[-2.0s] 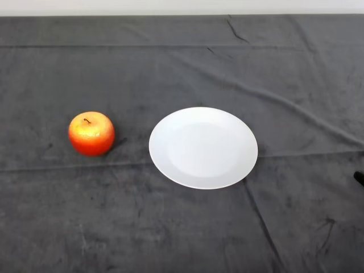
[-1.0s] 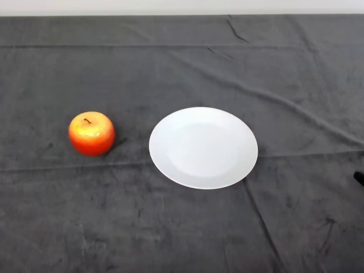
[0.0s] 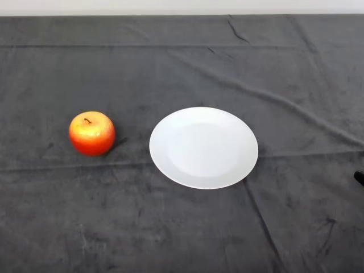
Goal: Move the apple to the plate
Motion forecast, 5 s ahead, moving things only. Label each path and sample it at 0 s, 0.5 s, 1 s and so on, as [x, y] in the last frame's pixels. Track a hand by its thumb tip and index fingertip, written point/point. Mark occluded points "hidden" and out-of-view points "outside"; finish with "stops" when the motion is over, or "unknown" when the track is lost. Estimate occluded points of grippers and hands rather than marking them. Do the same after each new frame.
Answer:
red and yellow apple: [92, 134] [92, 134] [92, 134] [92, 134] [92, 134] [92, 134] [93, 131] [99, 132] [116, 126] [120, 113] [162, 119]
left robot hand: outside outside [7, 172]/[0, 100] [45, 183]/[0, 97] [76, 181]/[5, 91] [105, 177]/[47, 82] [123, 175]/[76, 84] [129, 175]/[82, 91] [126, 150]/[113, 101] [132, 135]/[115, 86] [169, 144]/[162, 91]

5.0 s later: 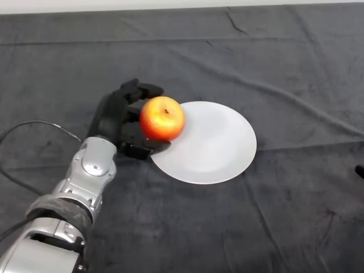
red and yellow apple: [162, 119] [184, 127] [203, 143] [208, 143] [197, 138] [193, 135] [197, 138] stops
left robot hand: [169, 144]/[162, 91] [188, 154]/[189, 99] [204, 169]/[212, 115] [208, 174]/[217, 102] [201, 175]/[197, 76] [162, 143]/[138, 33] [94, 106]/[2, 0] [10, 101]/[0, 11] outside outside outside

